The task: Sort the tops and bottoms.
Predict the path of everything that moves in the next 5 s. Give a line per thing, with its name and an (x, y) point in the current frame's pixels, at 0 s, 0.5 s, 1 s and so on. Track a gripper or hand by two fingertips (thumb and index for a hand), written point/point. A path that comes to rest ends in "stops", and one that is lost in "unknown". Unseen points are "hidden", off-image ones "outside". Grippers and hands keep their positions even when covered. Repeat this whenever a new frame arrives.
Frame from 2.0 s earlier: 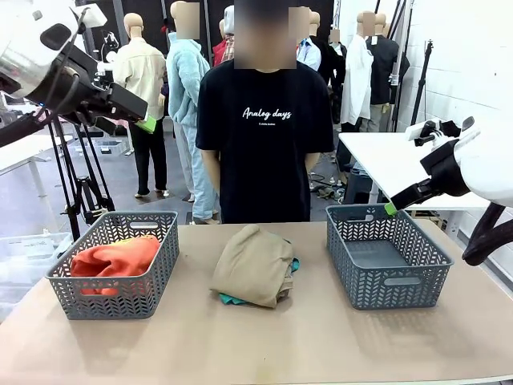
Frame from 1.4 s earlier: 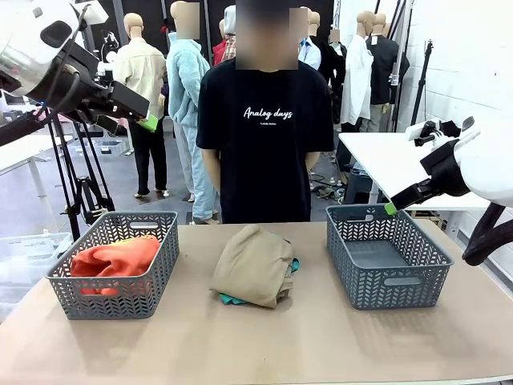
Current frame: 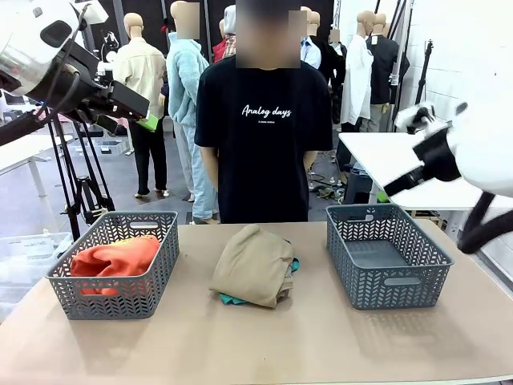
beige garment: (253, 266) (253, 266) (253, 266) (253, 266) (253, 266) (253, 266) (253, 267) (253, 267) (253, 268) (255, 262) (259, 247)
robot's right gripper: (406, 186)/(379, 197) (327, 151)/(303, 166) (305, 185)/(284, 202) (309, 190)/(289, 208) (270, 220)/(252, 238) (260, 232)/(243, 248) (259, 246)/(242, 263) (262, 252)/(246, 270) (259, 260)/(251, 270) (256, 266)/(255, 268) (257, 252)/(256, 253)

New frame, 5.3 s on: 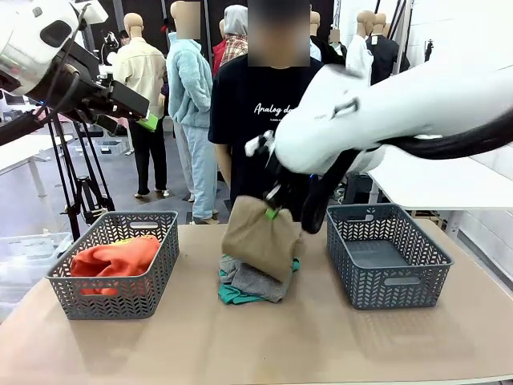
beige garment: (261, 237) (302, 197) (293, 182) stops
human hand: outside outside outside outside outside (229, 234)/(223, 240) (228, 232)/(221, 238) (220, 228)/(212, 232) (167, 209)/(158, 209) (132, 184)/(124, 183) (117, 158)/(111, 167)
robot's left gripper: (153, 124)/(116, 126) (153, 124)/(116, 125) (153, 124)/(116, 125) (153, 124)/(116, 125) (153, 124)/(116, 125) (153, 124)/(116, 125) (153, 124)/(116, 125) (153, 124)/(116, 125) (143, 111)/(107, 113) (95, 68)/(72, 76) (91, 55)/(74, 66)
robot's right gripper: (270, 218)/(268, 219) (300, 153)/(299, 153) (294, 138)/(292, 139) stops

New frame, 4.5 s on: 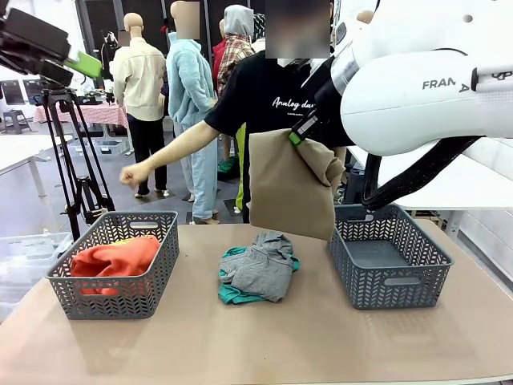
beige garment: (294, 184) (294, 184) (294, 184) (294, 184) (292, 183) (272, 177) (209, 165) (171, 160) (164, 172) (144, 200) (124, 227)
human hand: (132, 184)/(124, 183) (117, 158)/(111, 167) (125, 172)/(120, 186) (129, 179)/(124, 196) (123, 178)/(118, 195) (115, 179)/(110, 197) (109, 177)/(104, 194) (104, 177)/(100, 193) (102, 179)/(99, 196) outside outside
robot's left gripper: (95, 68)/(72, 76) (91, 55)/(74, 66) stops
robot's right gripper: (295, 138)/(293, 139) (295, 138)/(293, 139) (295, 138)/(293, 139) (295, 138)/(293, 139) (295, 138)/(293, 139) (265, 127)/(264, 128) (191, 118)/(189, 119) (167, 124)/(165, 125) (163, 124)/(161, 125) (119, 156)/(118, 157) (107, 201)/(106, 202)

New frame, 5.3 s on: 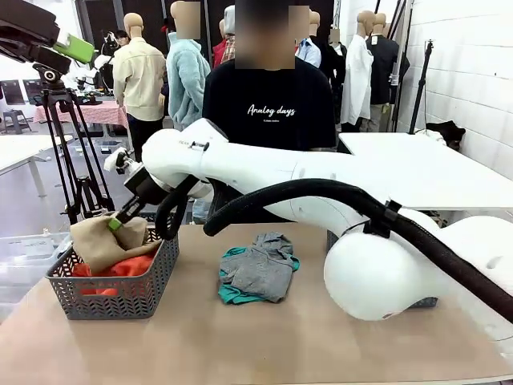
robot's right gripper: (113, 222)/(113, 223) (124, 242)/(122, 243) (135, 218)/(126, 225) (138, 184)/(121, 194) (139, 185)/(121, 195) (139, 185)/(121, 195) (139, 185)/(121, 195) (142, 182)/(124, 191) (173, 160)/(151, 164) (237, 197)/(214, 198) (265, 209)/(238, 209)

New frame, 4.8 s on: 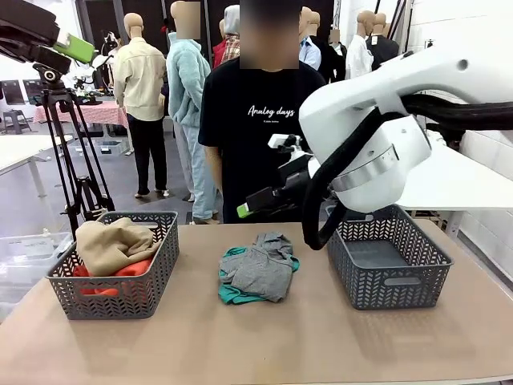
robot's left gripper: (90, 55)/(70, 65) (90, 55)/(70, 65) (89, 55)/(70, 65) (90, 55)/(70, 65) (96, 57)/(76, 68) (207, 166)/(180, 167) (238, 203)/(209, 199) (247, 199)/(217, 194) (273, 271)/(246, 253) (276, 282)/(252, 260) (273, 279)/(248, 258)
robot's right gripper: (265, 210)/(239, 210) (265, 211)/(238, 211) (359, 193)/(328, 198) (415, 170)/(380, 170) (419, 171)/(385, 170) stops

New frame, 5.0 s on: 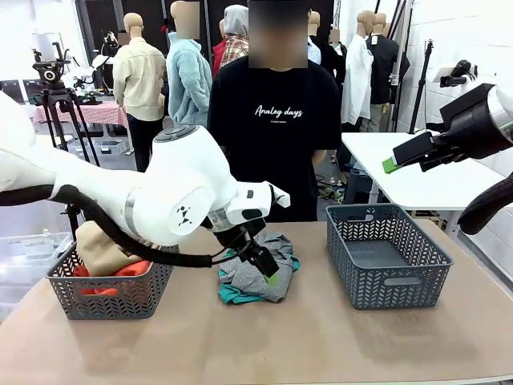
gray garment: (259, 268) (259, 268) (259, 268) (259, 268) (259, 268) (259, 265) (260, 259) (261, 229) (261, 217) stops
robot's left gripper: (273, 279)/(248, 258) (267, 261)/(244, 245) (270, 263)/(246, 249) (269, 265)/(245, 252) (269, 262)/(254, 254) (260, 263)/(256, 261) (261, 253)/(260, 253) (265, 196)/(263, 195) (264, 184)/(263, 183) stops

